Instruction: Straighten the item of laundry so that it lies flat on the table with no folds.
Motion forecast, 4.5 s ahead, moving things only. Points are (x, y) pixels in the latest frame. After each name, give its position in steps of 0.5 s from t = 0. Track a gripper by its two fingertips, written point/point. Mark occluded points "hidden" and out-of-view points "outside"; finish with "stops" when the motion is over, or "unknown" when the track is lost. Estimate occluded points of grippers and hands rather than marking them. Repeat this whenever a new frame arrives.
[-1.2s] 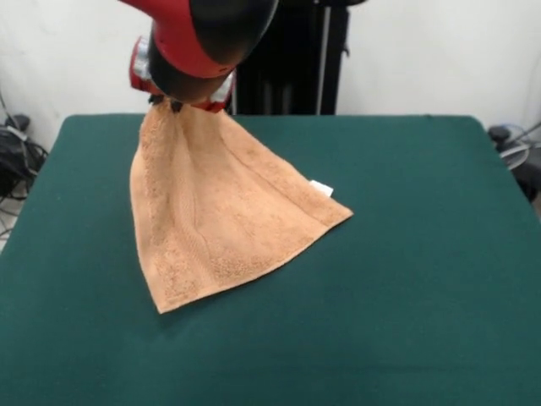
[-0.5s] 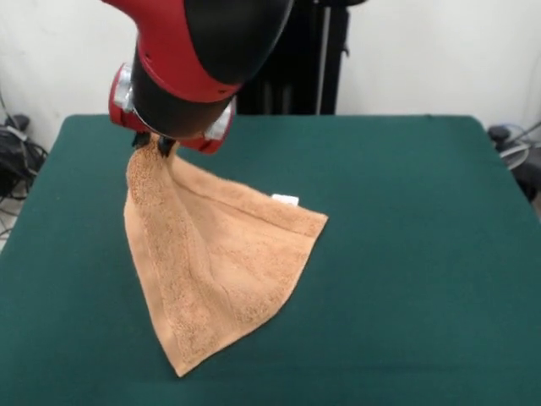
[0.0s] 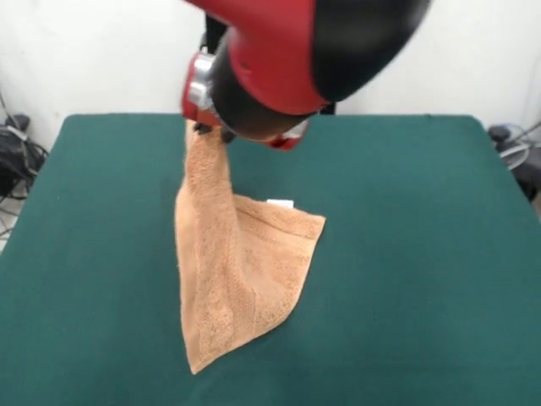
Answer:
orange towel: (238, 254) (252, 235) (304, 201) (352, 205) (351, 216) (356, 223) (380, 230) stops
gripper: (213, 140)/(209, 139) (252, 130)/(249, 129) (351, 119)/(348, 118) (439, 137)/(437, 136) (402, 149)/(397, 145) (353, 156)/(336, 136) (300, 148)/(286, 126) (184, 146)/(171, 123) (70, 180)/(56, 158) (64, 214)/(51, 193)

